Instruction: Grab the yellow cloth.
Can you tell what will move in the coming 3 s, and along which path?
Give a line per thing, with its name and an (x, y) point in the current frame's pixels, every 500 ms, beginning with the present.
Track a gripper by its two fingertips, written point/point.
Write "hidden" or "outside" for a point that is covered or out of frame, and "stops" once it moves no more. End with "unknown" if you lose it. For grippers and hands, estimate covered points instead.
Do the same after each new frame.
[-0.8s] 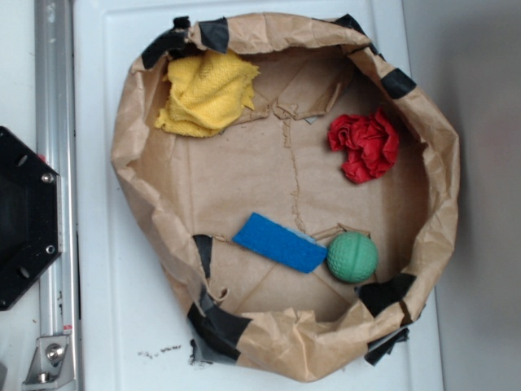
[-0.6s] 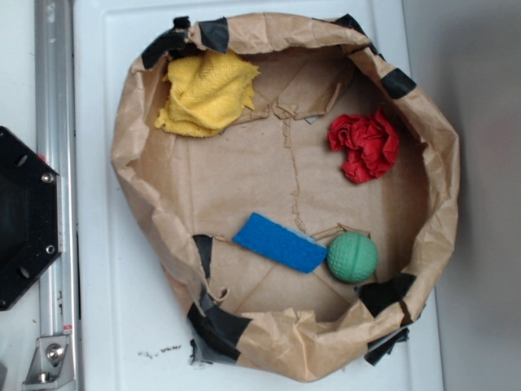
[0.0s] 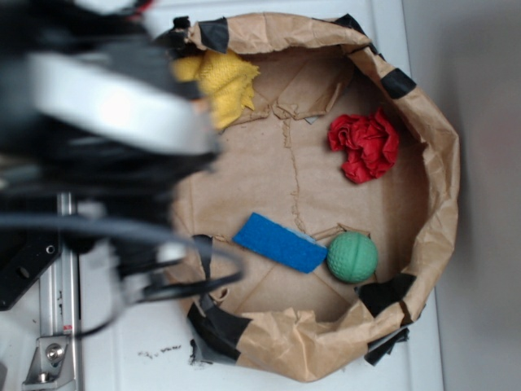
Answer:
black robot gripper: (106, 167)/(186, 167) (206, 116)/(279, 116) (181, 98)/(246, 98) (188, 90)/(234, 90) (195, 81)/(221, 81) (193, 79)/(216, 81) (191, 77)/(211, 80)

